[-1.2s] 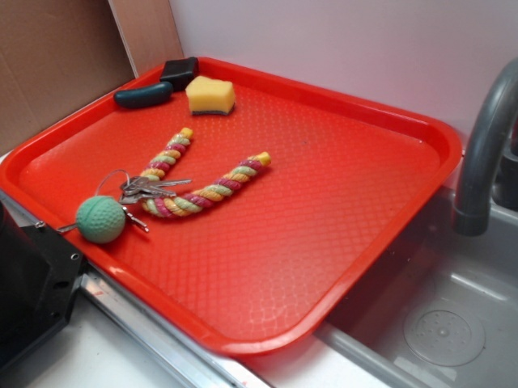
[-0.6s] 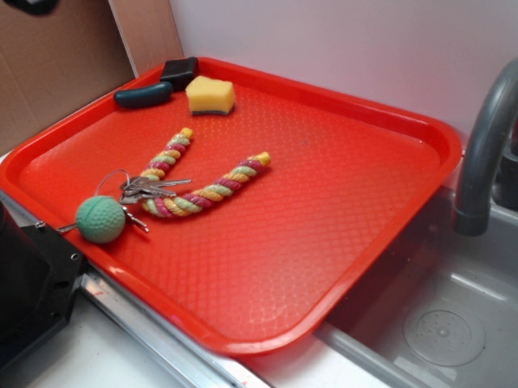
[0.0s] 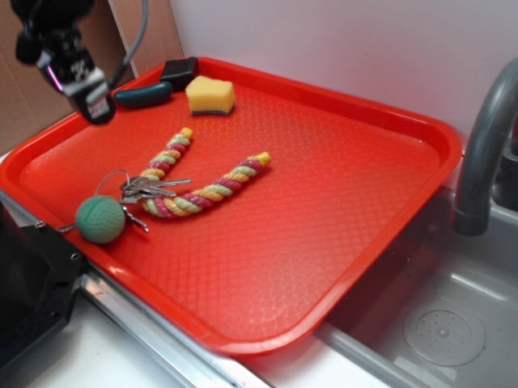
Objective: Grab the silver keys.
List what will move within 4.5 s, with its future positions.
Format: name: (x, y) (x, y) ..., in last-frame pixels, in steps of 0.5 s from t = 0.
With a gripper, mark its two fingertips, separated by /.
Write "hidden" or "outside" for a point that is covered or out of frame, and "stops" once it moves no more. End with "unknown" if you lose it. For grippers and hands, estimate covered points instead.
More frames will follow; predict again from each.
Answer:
silver keys on a ring: (134, 196) (135, 197) (139, 198) (148, 199) (167, 202) (175, 206) (127, 178) (75, 96) (68, 6) (89, 11)
multicolored twisted rope: (198, 180) (198, 180) (199, 181) (203, 181) (217, 181) (228, 183) (222, 183) (216, 184) stops
green ball: (100, 219) (101, 219) (107, 219) (113, 219) (118, 219) (115, 222) (115, 213) (120, 182) (129, 146) (150, 129)
robot's right gripper: (70, 86)/(100, 108) (108, 139)/(133, 162) (122, 161)/(114, 186) (150, 171)/(140, 202) (175, 195)/(170, 217) (172, 205)/(171, 215) (134, 187)/(136, 193) (14, 40)/(23, 40) outside outside

